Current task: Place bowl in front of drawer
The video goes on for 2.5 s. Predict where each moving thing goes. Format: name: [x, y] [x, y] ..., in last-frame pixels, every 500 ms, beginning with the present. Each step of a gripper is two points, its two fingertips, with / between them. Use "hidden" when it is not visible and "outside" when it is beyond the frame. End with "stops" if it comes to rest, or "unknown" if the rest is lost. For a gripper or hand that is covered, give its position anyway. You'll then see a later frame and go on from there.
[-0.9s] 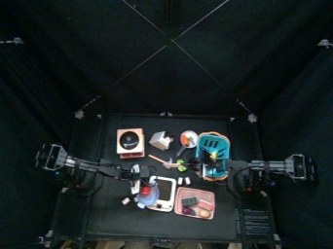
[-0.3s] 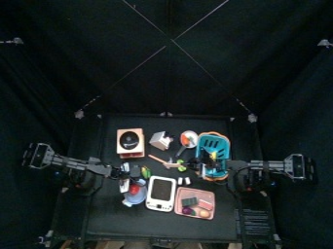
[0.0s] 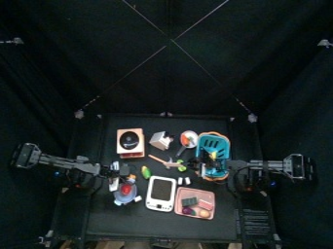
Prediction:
light blue bowl: [125, 192] [120, 188] [123, 185] [128, 183] stops
red toy fruit: [126, 189] [121, 184] [127, 184] [133, 182] stops
small orange toy food: [132, 179] [132, 179] [135, 177] [139, 173] stops
robot's left gripper: [129, 179]/[128, 183] [123, 175]/[123, 179] [125, 172]/[125, 176] [130, 170]/[130, 174] [130, 167]/[132, 177] [133, 167]/[134, 177]

